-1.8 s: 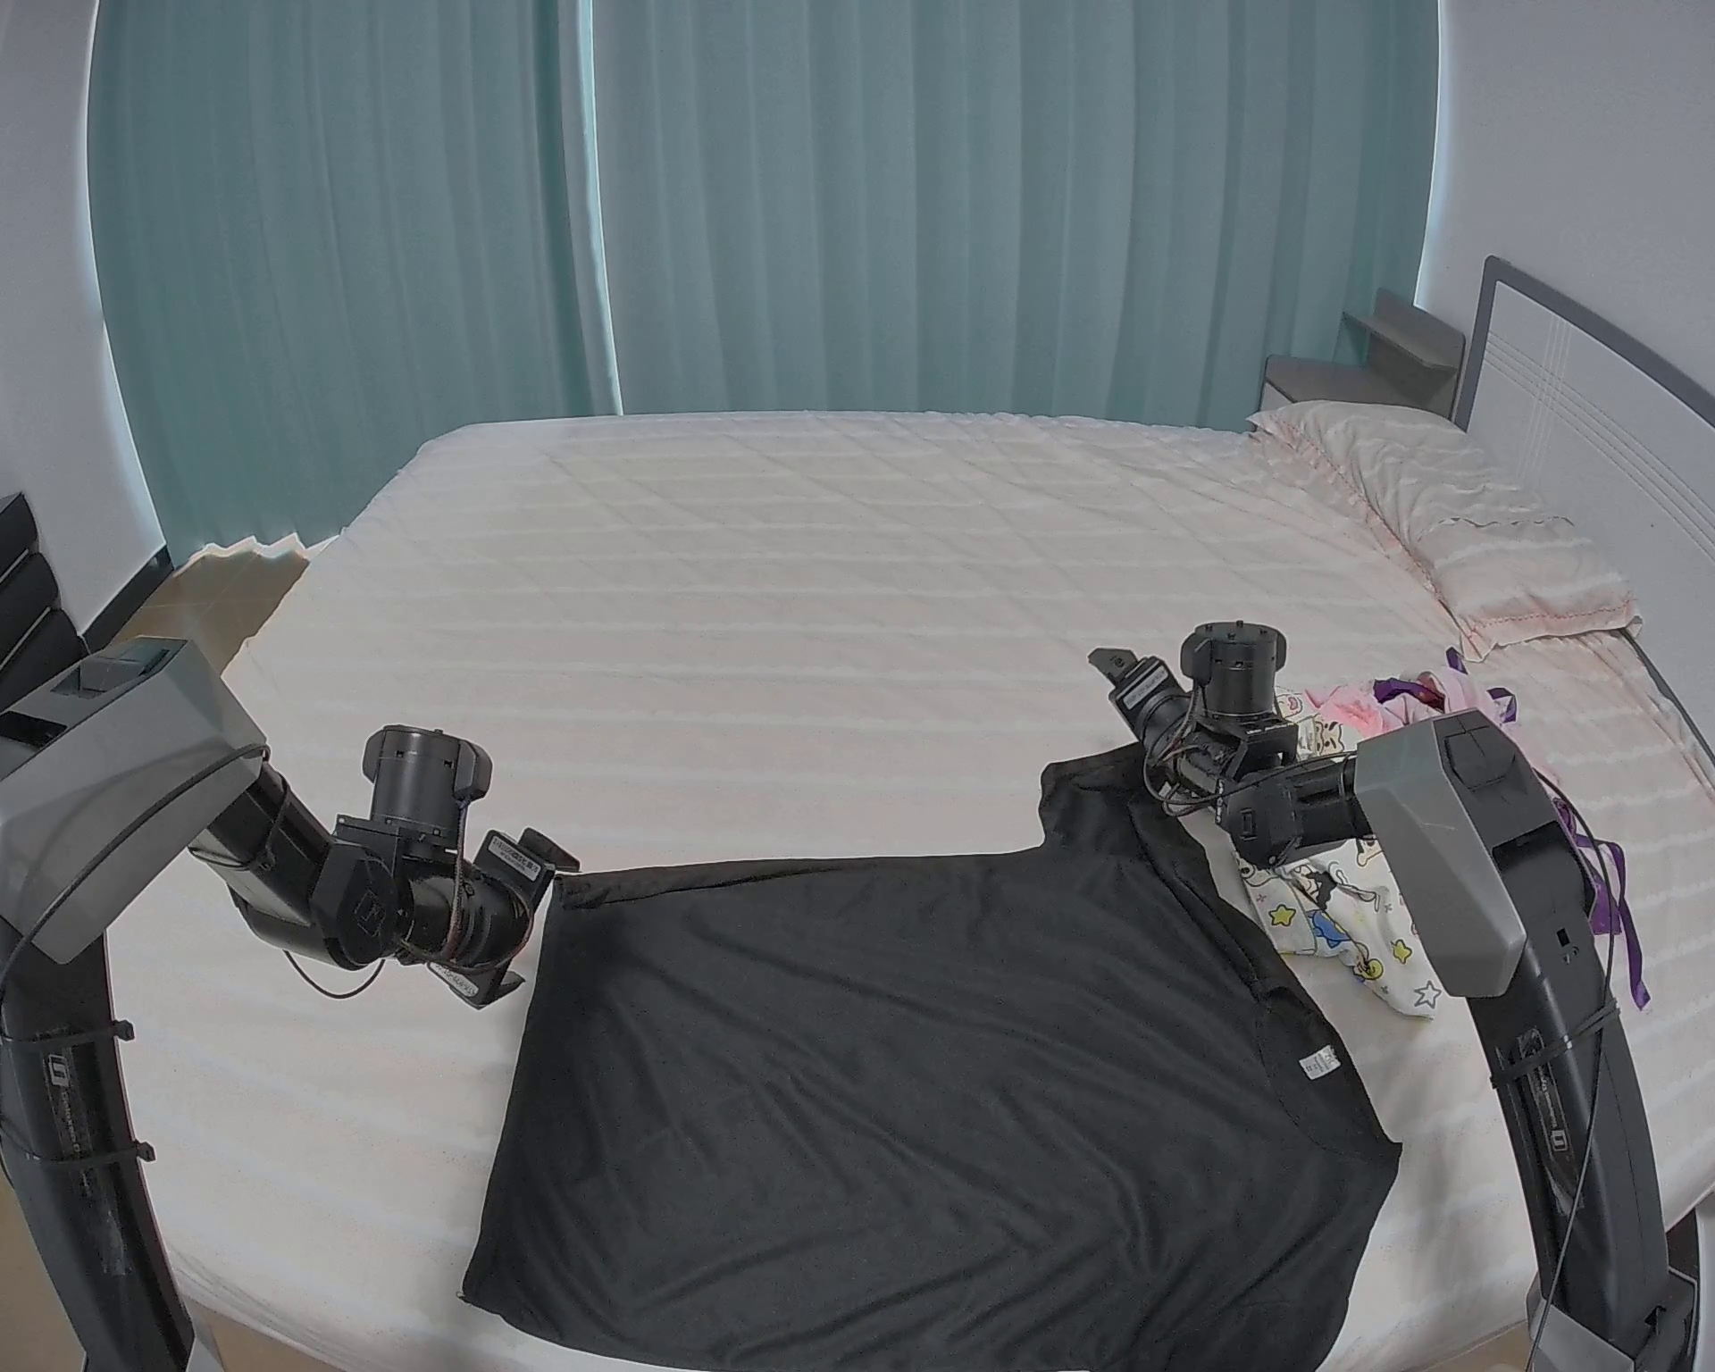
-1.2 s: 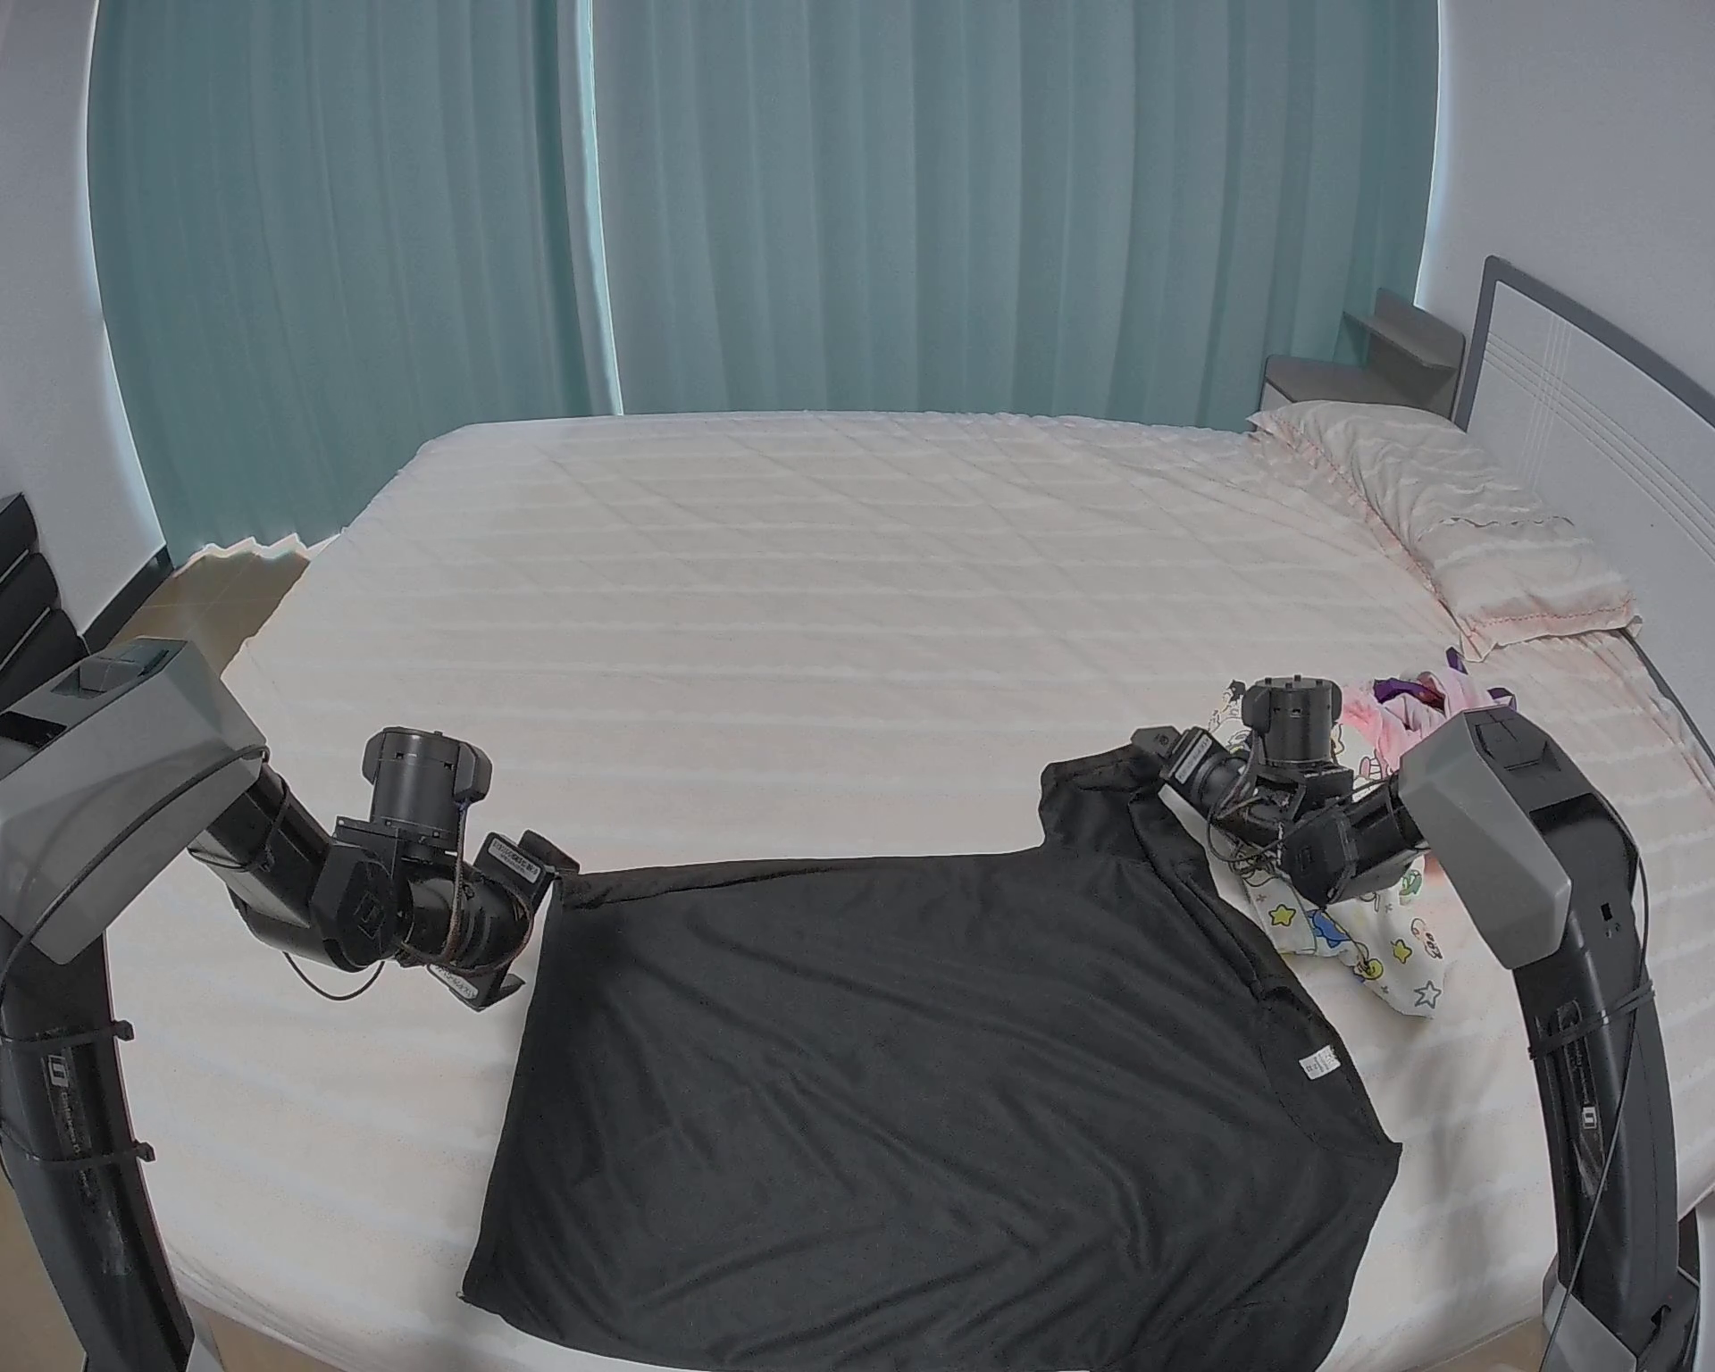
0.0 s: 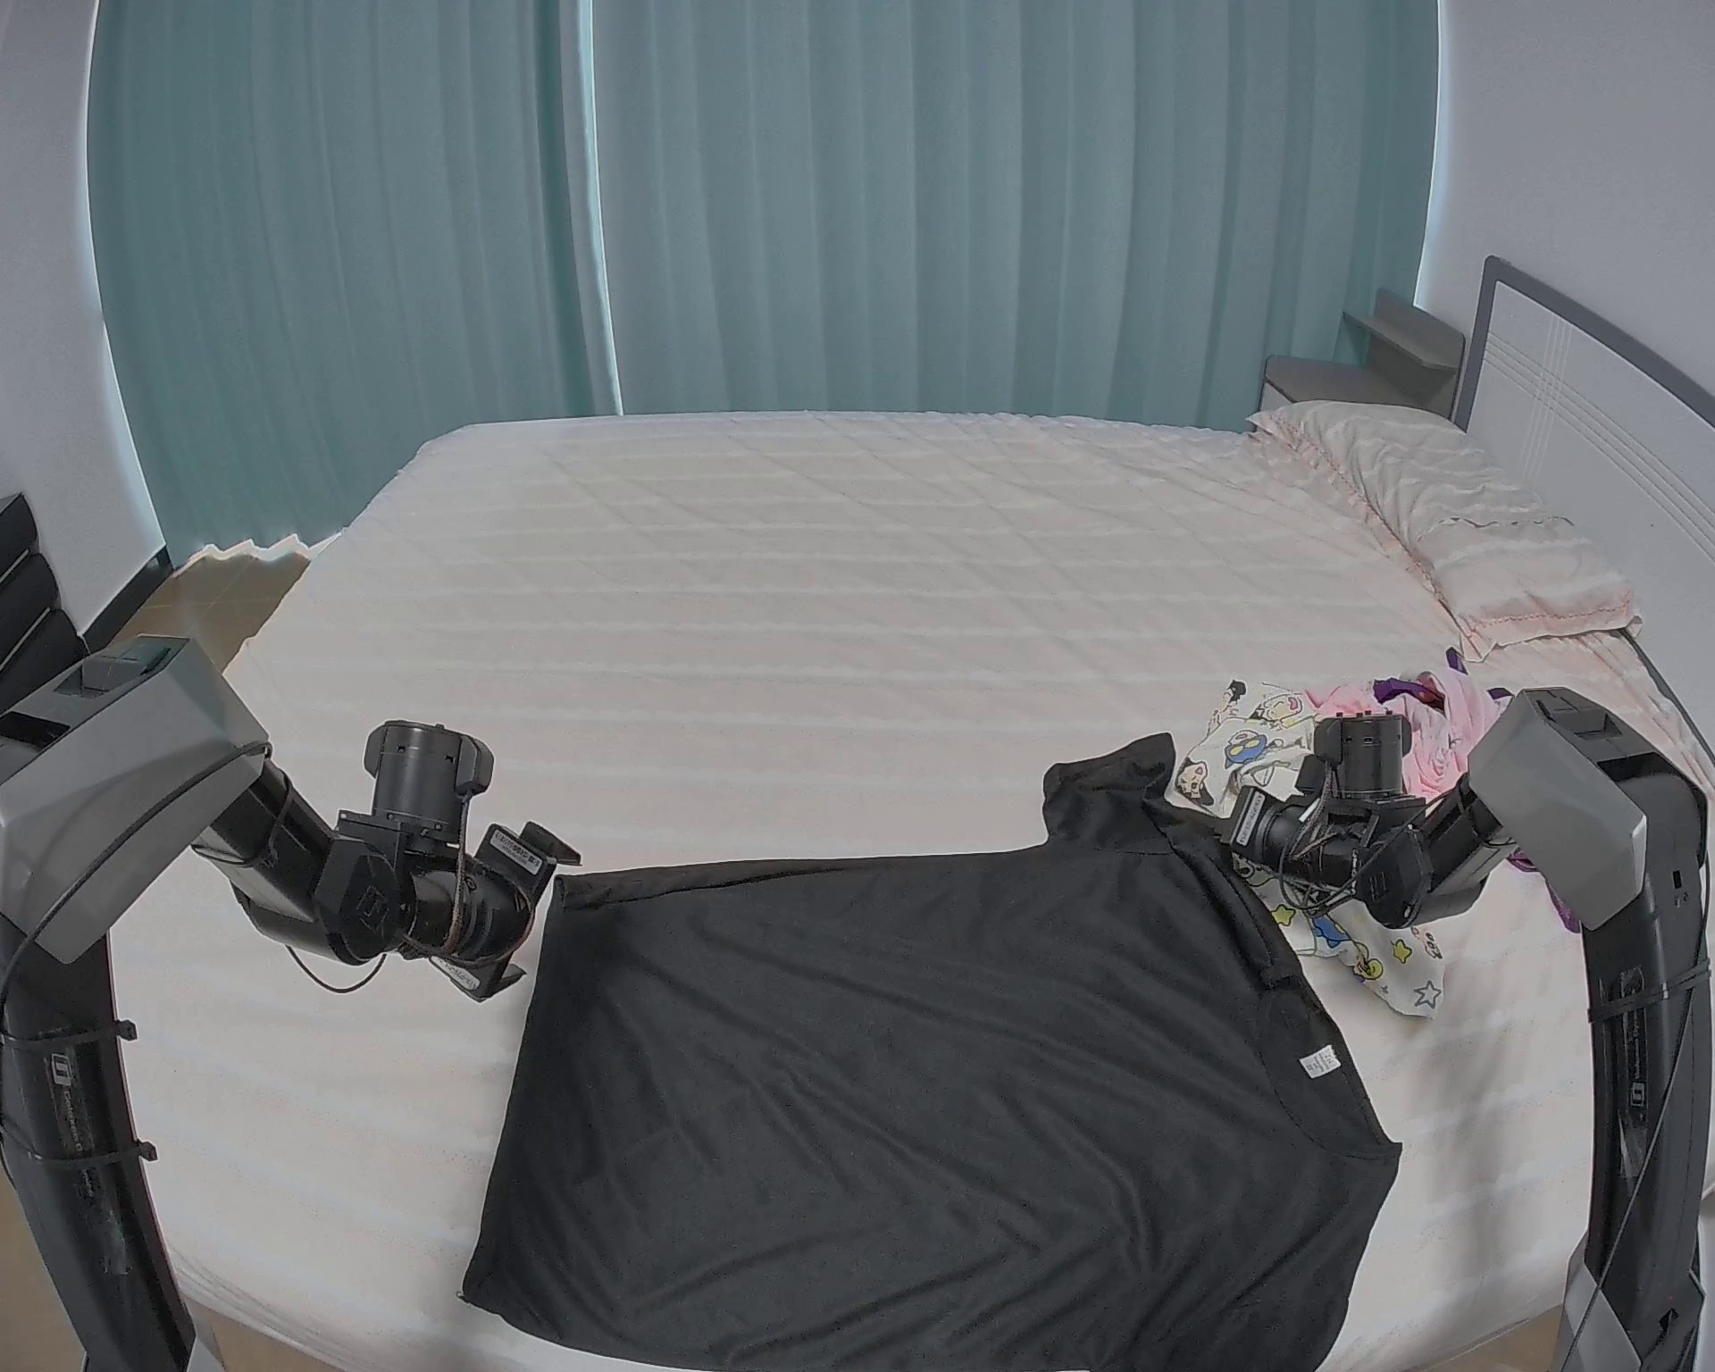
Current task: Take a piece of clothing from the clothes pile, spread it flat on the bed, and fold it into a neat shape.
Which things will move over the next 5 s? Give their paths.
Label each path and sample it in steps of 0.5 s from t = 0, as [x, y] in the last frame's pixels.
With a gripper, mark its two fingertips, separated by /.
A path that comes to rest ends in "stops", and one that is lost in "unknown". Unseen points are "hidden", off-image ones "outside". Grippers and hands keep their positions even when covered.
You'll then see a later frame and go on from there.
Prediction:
black T-shirt: [935, 1112] [941, 1109] [941, 1109] [941, 1109] [946, 1107] [941, 1107] [939, 1107] [938, 1107] [941, 1077] [944, 1041] [949, 975]
robot's left gripper: [520, 969]/[574, 863] [515, 954]/[573, 854] [543, 909]/[608, 819] [561, 913]/[629, 841] [572, 871]/[577, 867] [553, 873]/[558, 869] [550, 876]/[555, 871] [508, 914]/[579, 841] [473, 988]/[545, 901] [462, 1082]/[536, 986] [476, 1132]/[559, 1042]
robot's right gripper: [1224, 826]/[1228, 828] [1244, 819]/[1258, 830] [1216, 804]/[1282, 851] [1207, 815]/[1278, 856] [1186, 836]/[1262, 867] [1242, 838]/[1246, 840] [1264, 838]/[1268, 840] [1240, 798]/[1305, 846] [1279, 821]/[1342, 879] [1319, 878]/[1376, 952] [1326, 914]/[1379, 992]

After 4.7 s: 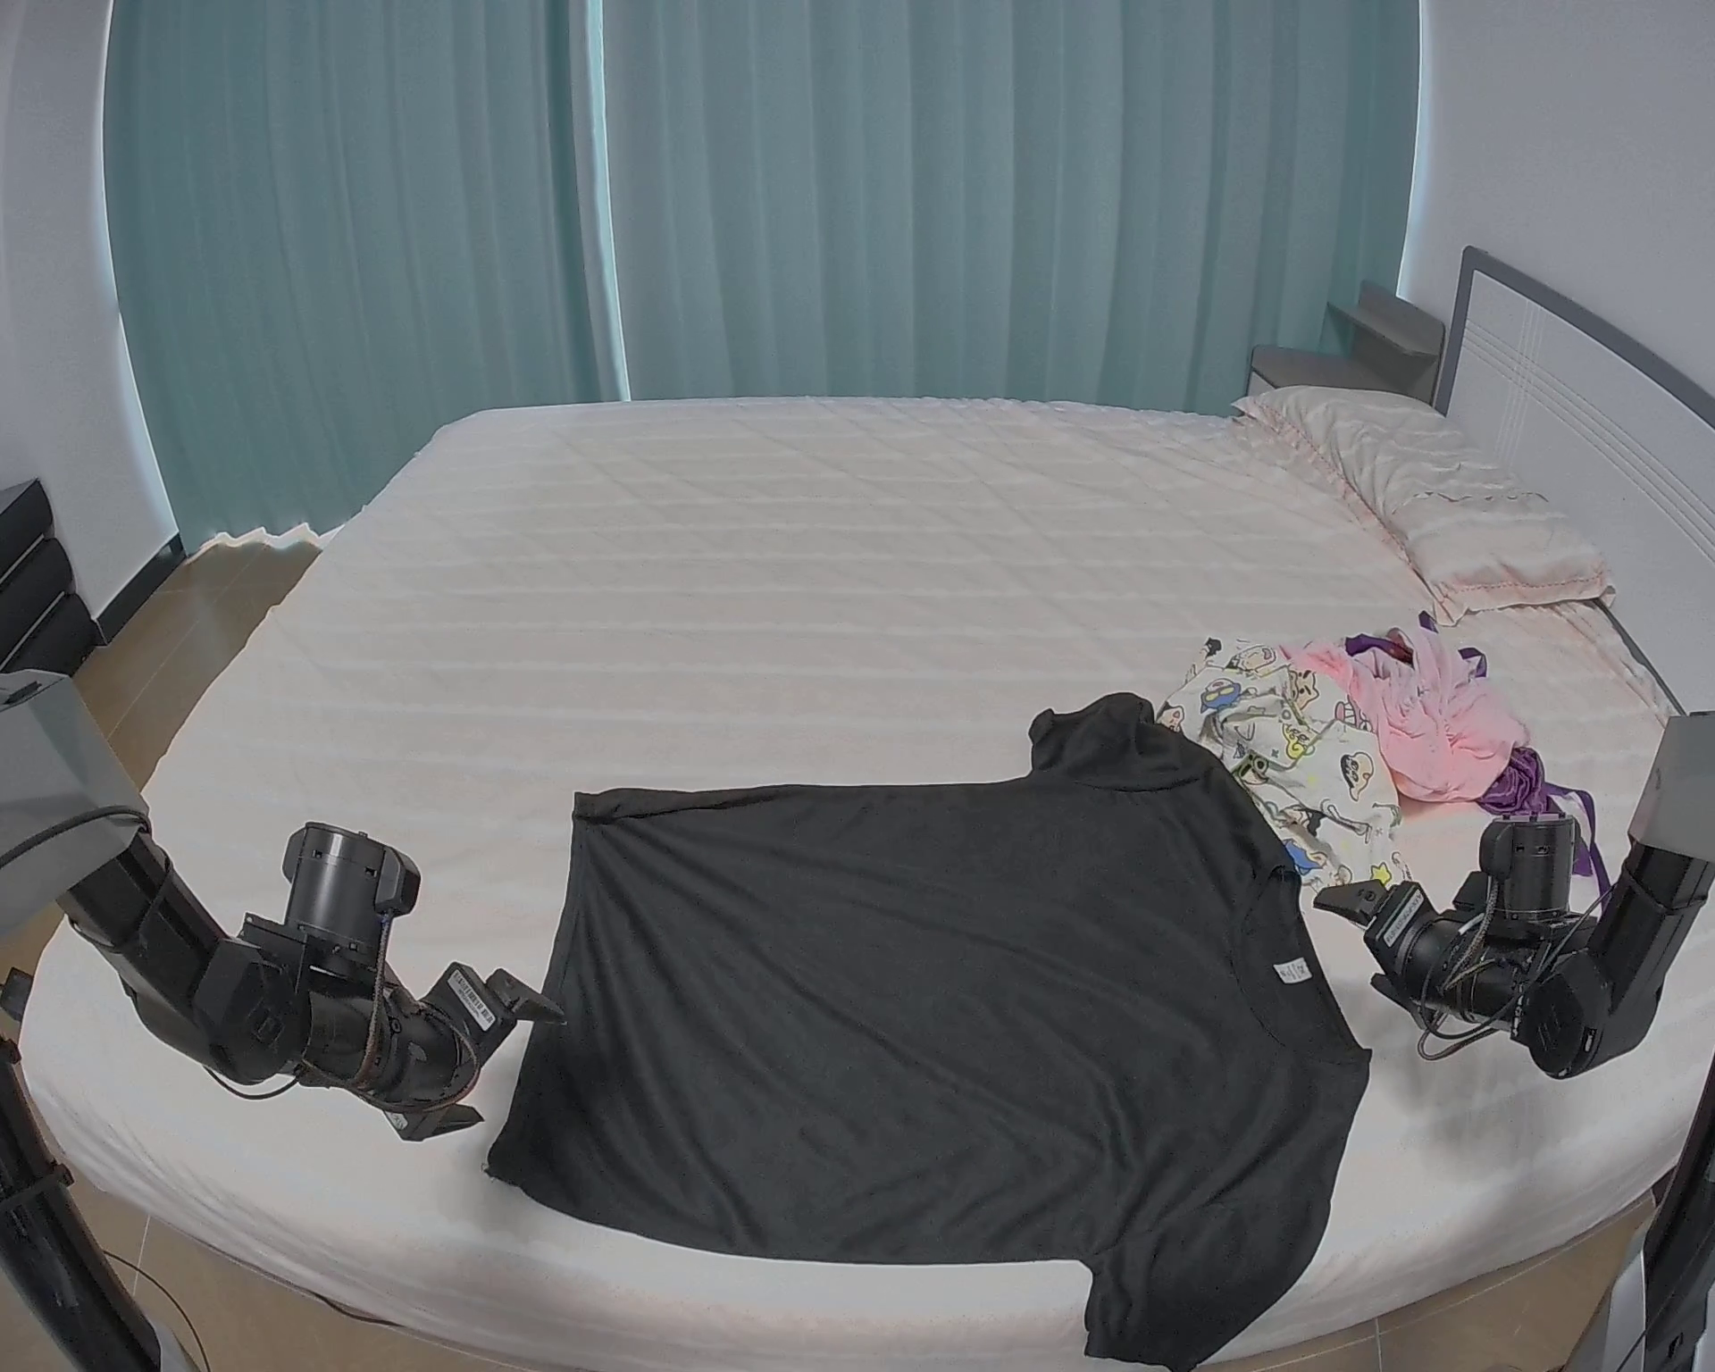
black T-shirt: [946, 1024] [948, 966] [946, 951] [945, 952] [941, 953] [937, 953] [931, 940] [923, 929] stops
robot's left gripper: [474, 1111]/[553, 1017] [478, 1123]/[560, 1036] [493, 1112]/[577, 1031] [534, 1086]/[547, 1074] [517, 1124]/[523, 1120] [498, 1145]/[504, 1142] stops
robot's right gripper: [1325, 897]/[1378, 976] [1321, 922]/[1375, 1001] [1309, 920]/[1364, 997] [1303, 931]/[1359, 1007] [1278, 999]/[1353, 1045] [1249, 1013]/[1326, 1049] [1272, 948]/[1277, 951] [1250, 883]/[1255, 885] [1260, 885]/[1328, 923] [1246, 1041]/[1313, 1078] [1186, 1153]/[1267, 1174]

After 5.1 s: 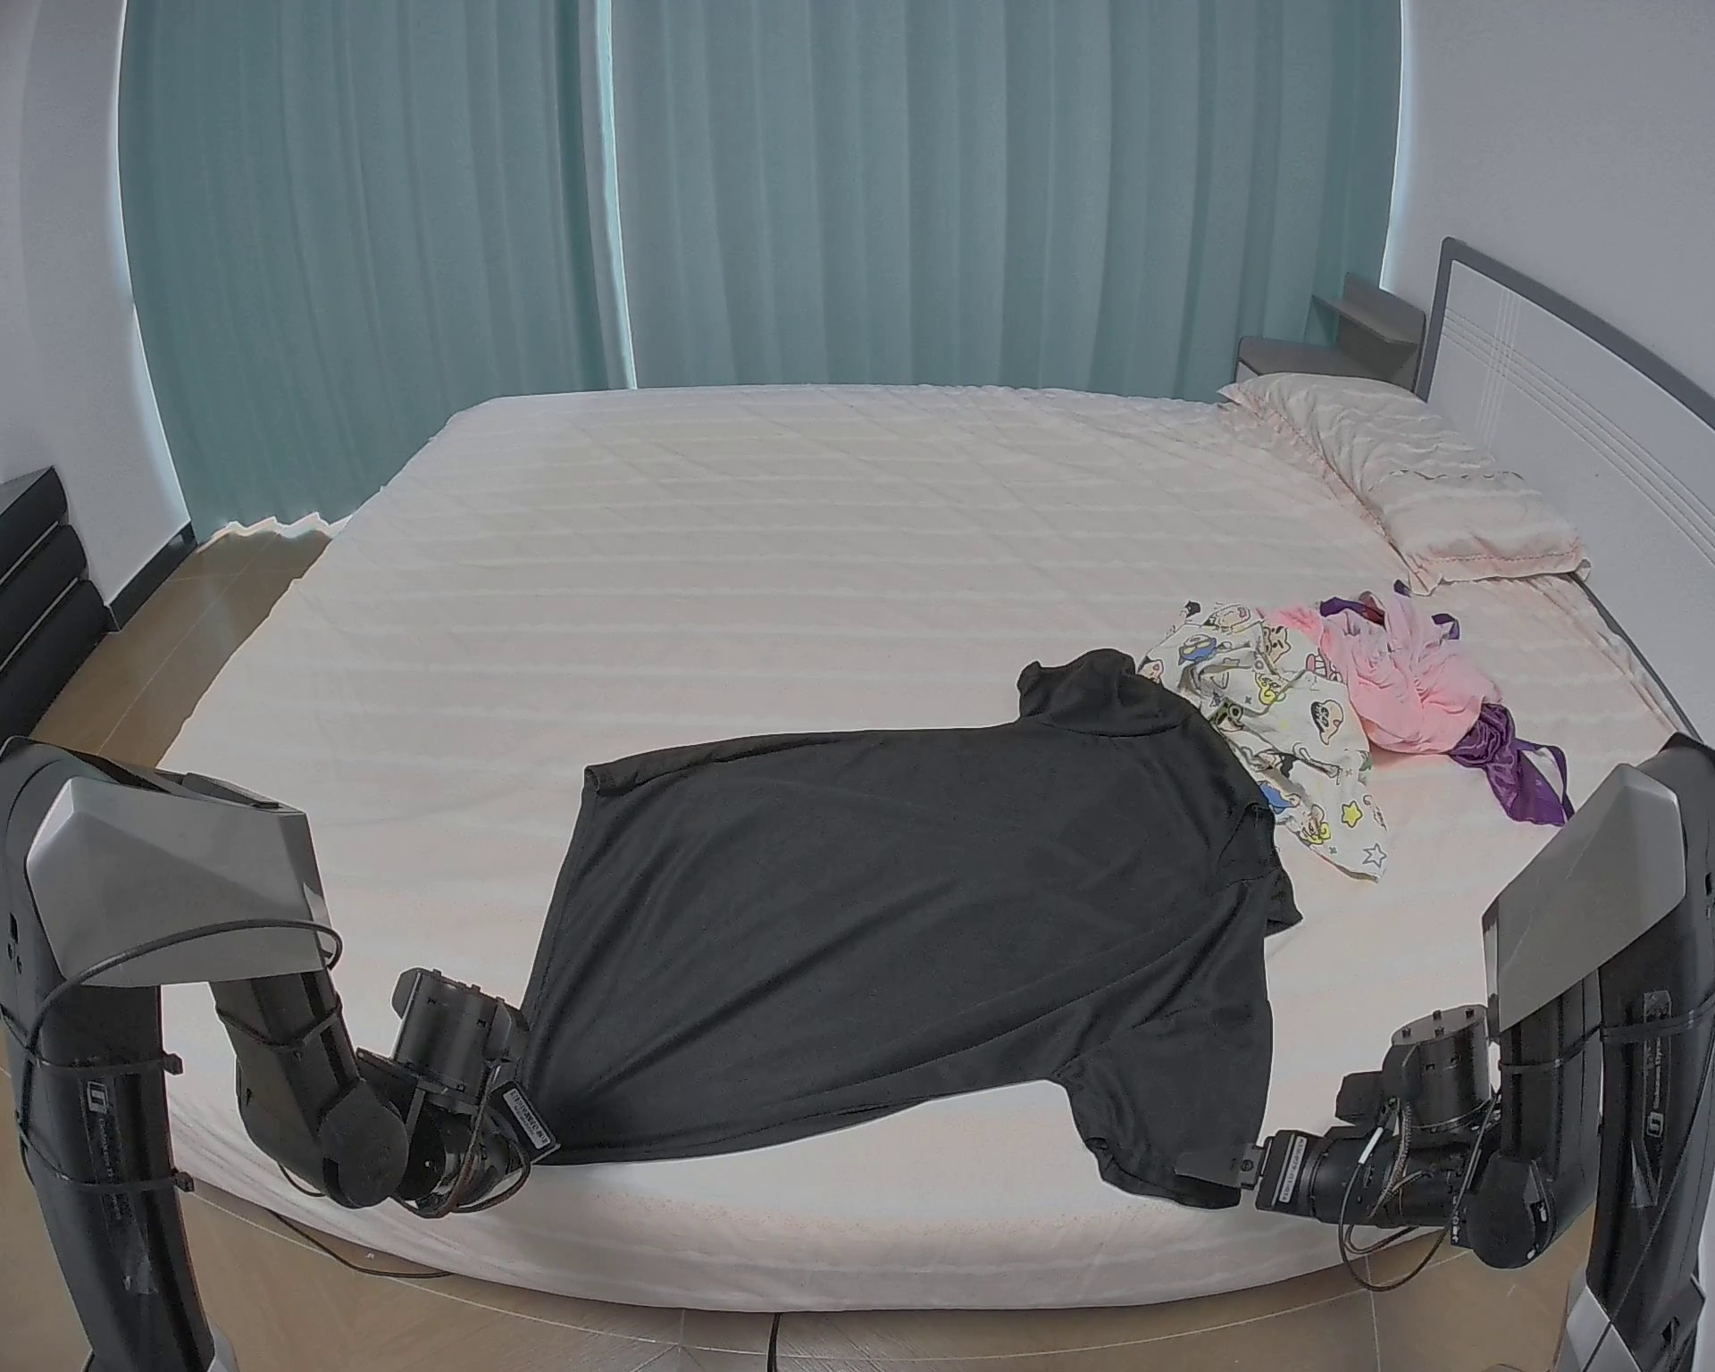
black T-shirt: [919, 924] [919, 924] [925, 930] [929, 941] [930, 951] [927, 957] [923, 963] [925, 952] [932, 930] [935, 914] [935, 908]
robot's left gripper: [507, 1150]/[513, 1146] [507, 1149]/[513, 1146] [507, 1143]/[512, 1139] [488, 1128]/[494, 1125] [475, 1136]/[482, 1134] [456, 1132]/[463, 1129] [452, 1166]/[459, 1164] [457, 1116]/[463, 1113] [461, 1035]/[468, 1032] [482, 980]/[488, 977] [502, 952]/[508, 948]
robot's right gripper: [1184, 1161]/[1266, 1181] [1200, 1181]/[1222, 1185] [1250, 1176]/[1255, 1177] [1298, 1202]/[1304, 1203] [1326, 1195]/[1331, 1196] [1349, 1181]/[1354, 1182] [1355, 1191]/[1361, 1191] [1343, 1083]/[1348, 1083] [1327, 955]/[1332, 957] [1305, 895]/[1311, 897] [1281, 870]/[1286, 872]

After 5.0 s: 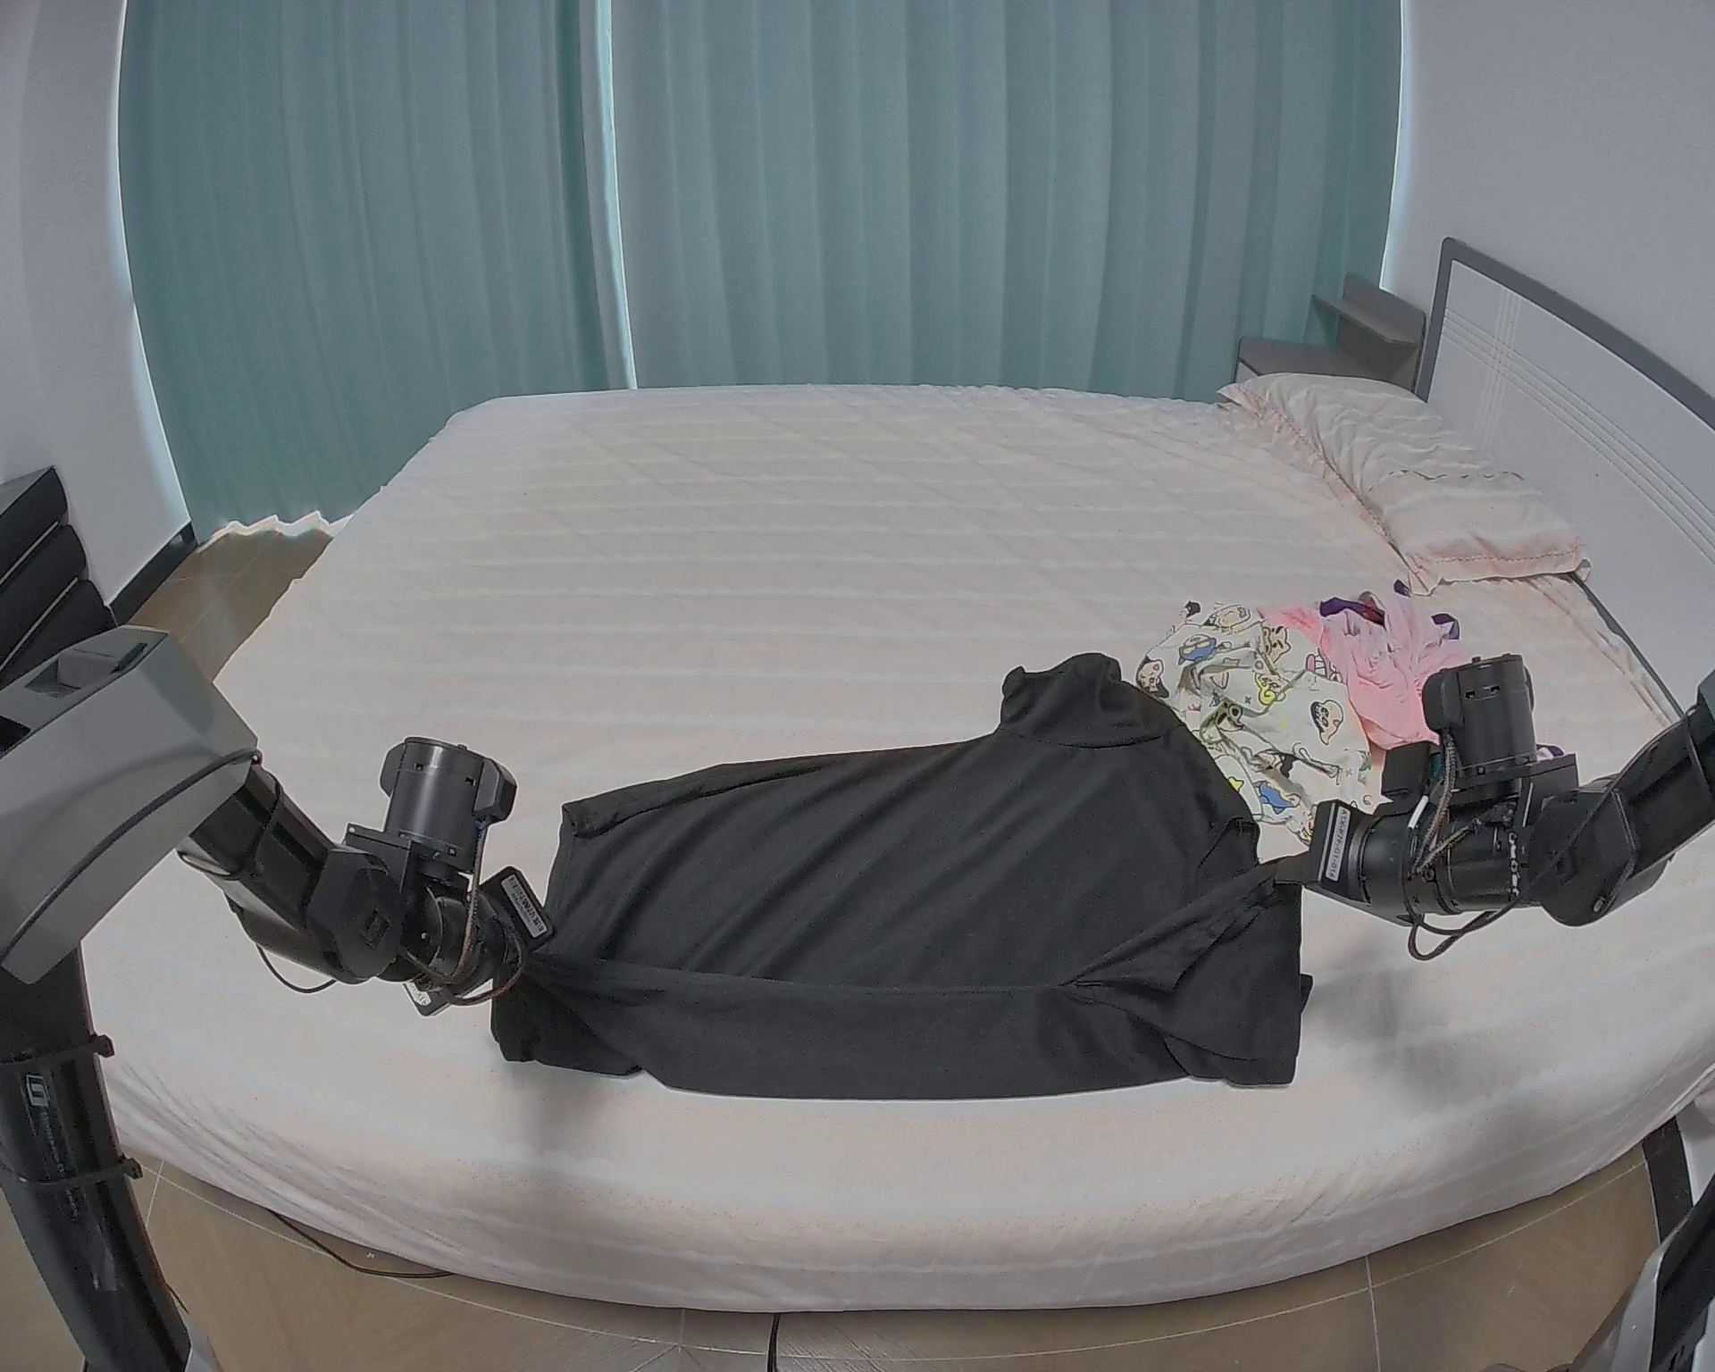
robot's left gripper: [502, 952]/[508, 948] [524, 949]/[530, 945] [532, 947]/[538, 944] [476, 977]/[568, 915] [433, 995]/[522, 926] [432, 1017]/[517, 942] [442, 1038]/[527, 962] [463, 994]/[546, 914] [512, 970]/[595, 897] [527, 949]/[608, 884] [527, 959]/[610, 896]
robot's right gripper: [1281, 870]/[1286, 872] [1250, 863]/[1255, 865] [1222, 847]/[1227, 850] [1214, 851]/[1219, 854] [1237, 890]/[1242, 892] [1271, 957]/[1276, 959] [1237, 993]/[1331, 1027] [1210, 947]/[1293, 986] [1184, 943]/[1262, 982] [1176, 947]/[1251, 982] [1197, 938]/[1270, 973]

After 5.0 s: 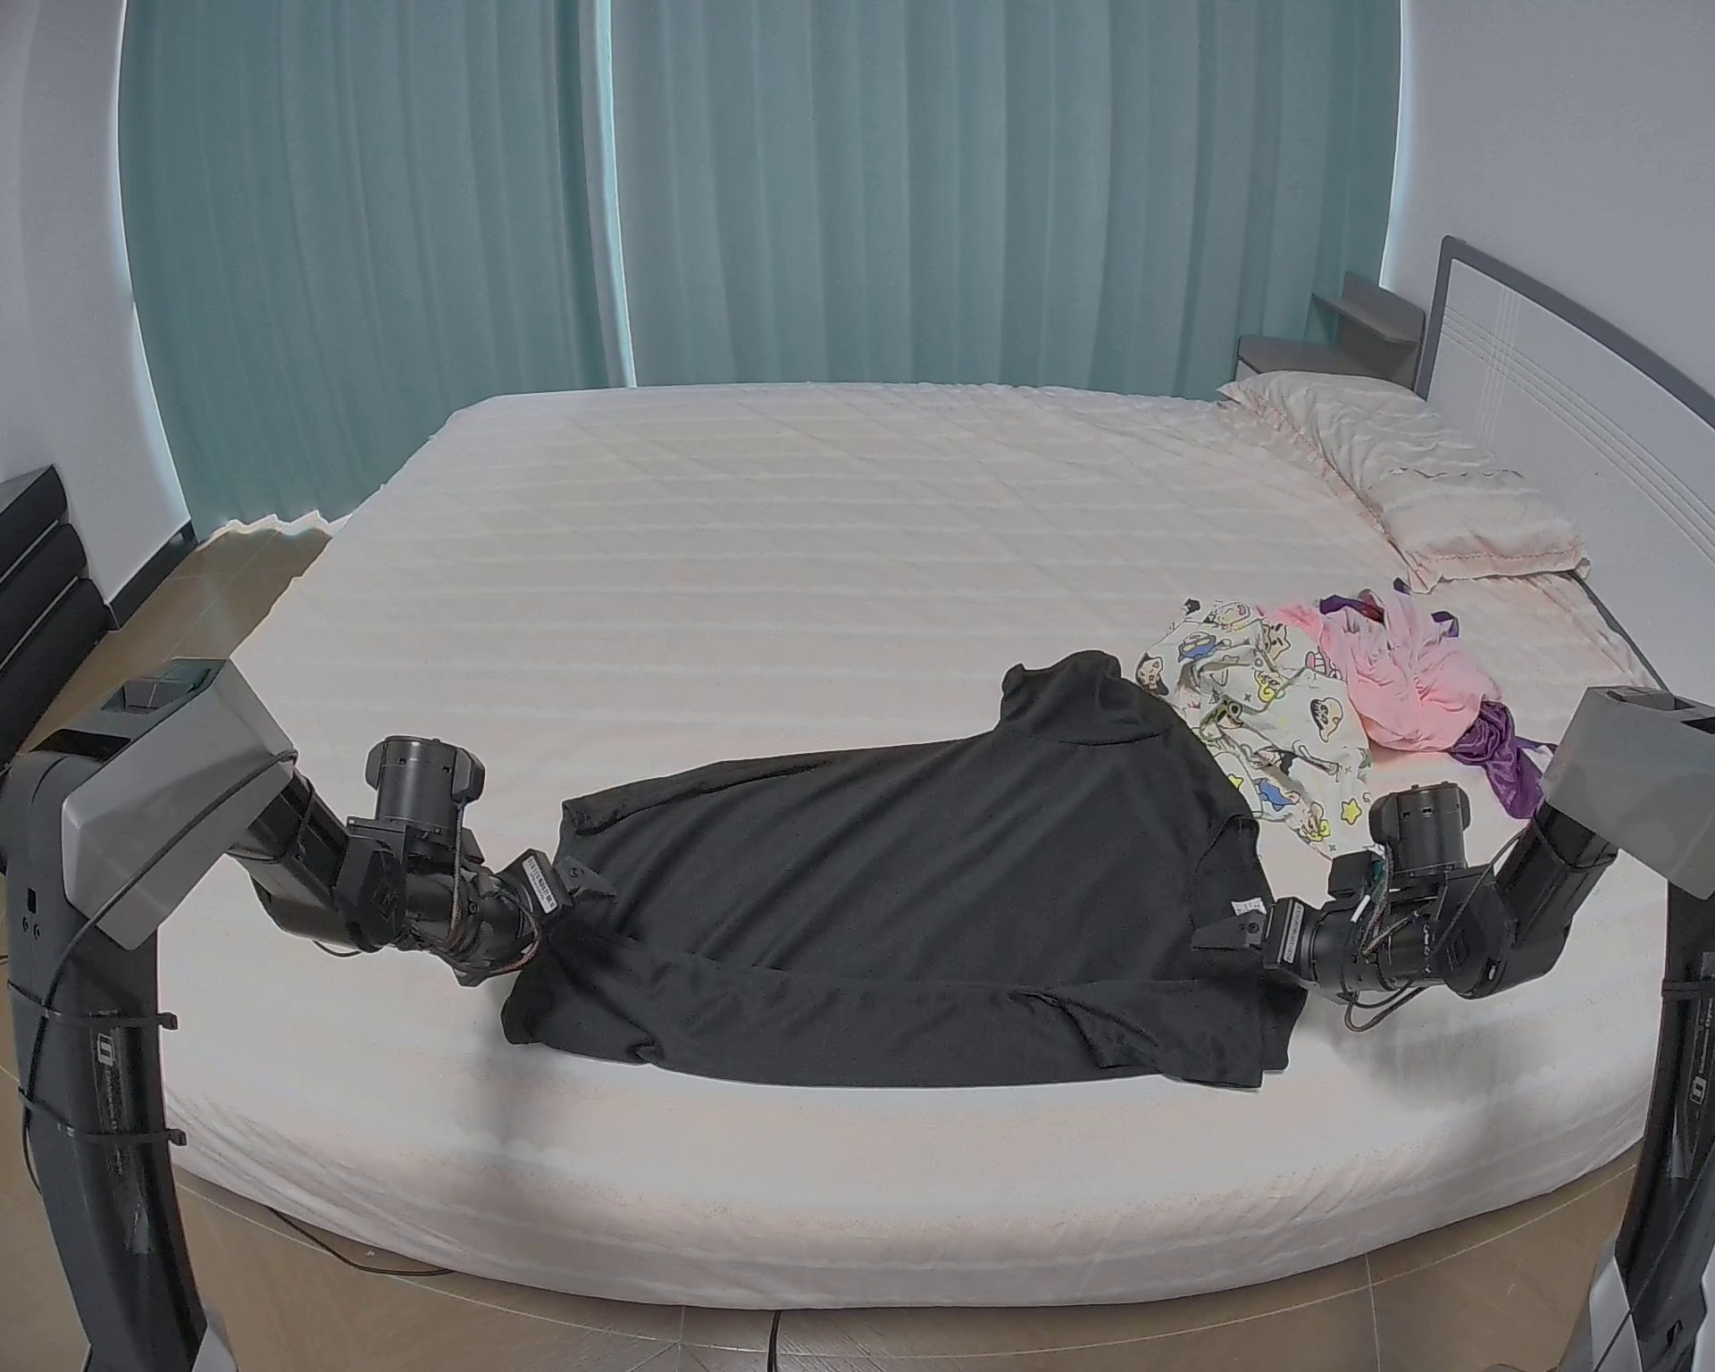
black T-shirt: [935, 906] [935, 906] [935, 936] [935, 952] [935, 954] [935, 954] [935, 954] [935, 954] [934, 952] [928, 943] [922, 934]
robot's left gripper: [527, 959]/[610, 896] [520, 952]/[600, 882] [513, 948]/[592, 877] [515, 984]/[600, 925] [531, 976]/[613, 921] [557, 974]/[562, 972] [530, 971]/[535, 968] stops
robot's right gripper: [1197, 938]/[1270, 973] [1204, 942]/[1277, 977] [1204, 947]/[1277, 981] [1205, 965]/[1279, 994] [1203, 977]/[1277, 1005] [1202, 975]/[1276, 1001] [1197, 969]/[1268, 994] [1208, 1013]/[1248, 1018] [1242, 996]/[1246, 997] [1267, 934]/[1271, 934] [1248, 905]/[1252, 905]

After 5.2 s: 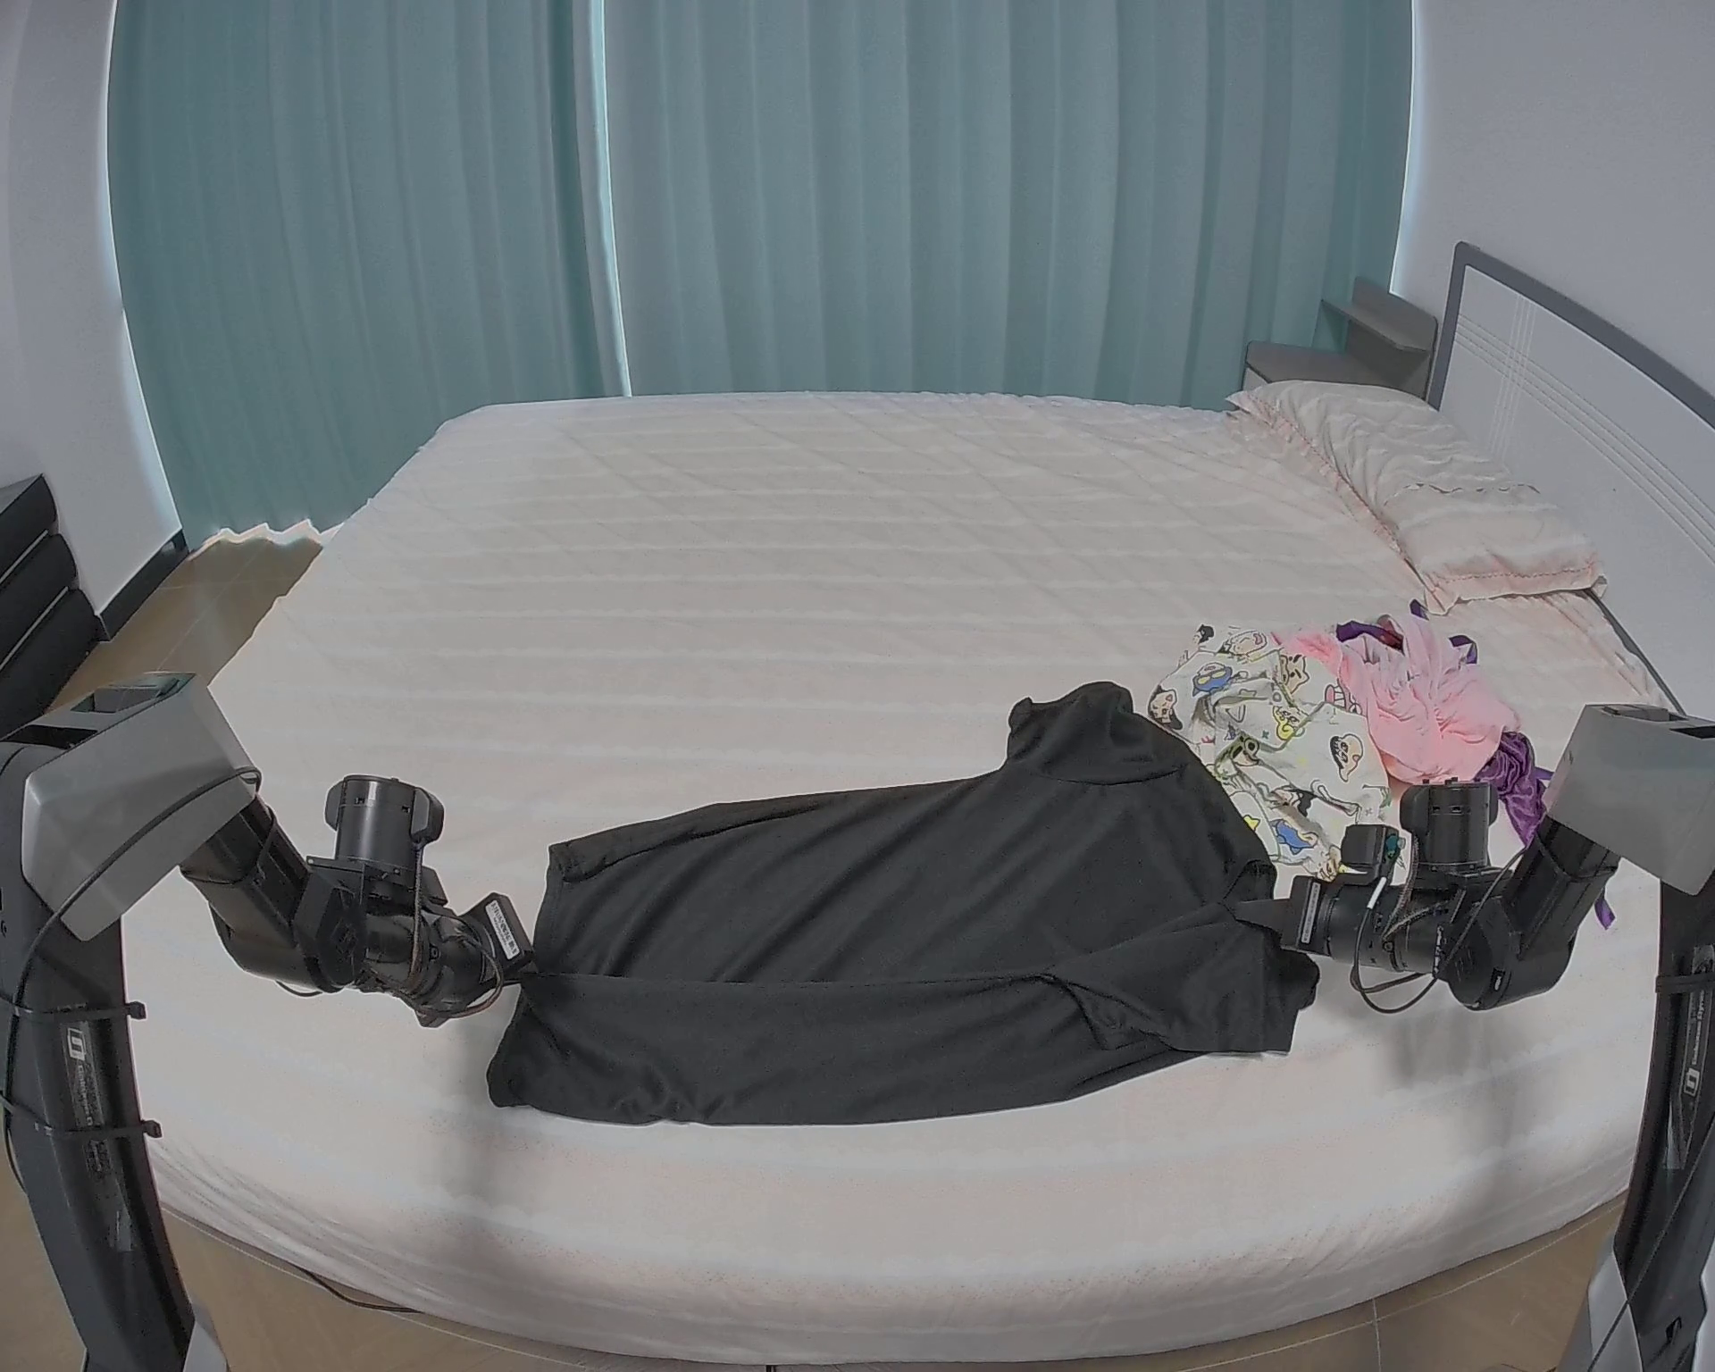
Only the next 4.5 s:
robot's left gripper: [524, 972]/[530, 969] [507, 990]/[563, 950] [490, 1024]/[573, 966] [485, 1046]/[568, 1015] [521, 1063]/[525, 1062] [506, 1090]/[511, 1089] [469, 1101]/[530, 1089] [469, 1014]/[553, 966] [512, 1002]/[579, 967] [545, 995]/[550, 992]
robot's right gripper: [1243, 907]/[1247, 908] [1224, 913]/[1255, 921] [1223, 911]/[1285, 938] [1228, 923]/[1290, 950] [1227, 924]/[1289, 951] [1228, 923]/[1291, 950] [1228, 925]/[1291, 953] [1224, 925]/[1287, 952] [1219, 928]/[1282, 954] [1194, 916]/[1258, 939]

